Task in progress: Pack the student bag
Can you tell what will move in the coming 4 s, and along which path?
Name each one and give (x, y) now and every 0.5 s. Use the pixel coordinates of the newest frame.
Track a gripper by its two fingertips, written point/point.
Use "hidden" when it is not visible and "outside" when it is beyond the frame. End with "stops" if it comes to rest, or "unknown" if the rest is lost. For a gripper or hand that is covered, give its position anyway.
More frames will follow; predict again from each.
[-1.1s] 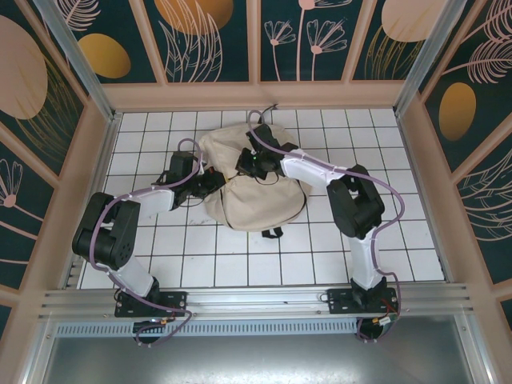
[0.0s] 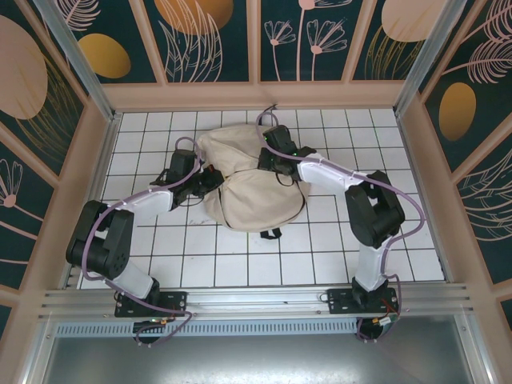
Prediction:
robot's left gripper: (222, 179)/(222, 179) (221, 180)/(221, 179) (221, 175)/(221, 175) (203, 160)/(220, 151) (138, 141)/(165, 127) (117, 185)/(144, 171) (126, 185)/(155, 176) (132, 177)/(161, 171) (132, 177)/(161, 170)
robot's right gripper: (268, 160)/(268, 160) (289, 156)/(289, 156) (291, 158)/(292, 158) (289, 140)/(303, 147) (337, 119)/(365, 132) (365, 167)/(393, 179) (353, 170)/(381, 177) (348, 175)/(375, 180) (349, 173)/(376, 178)

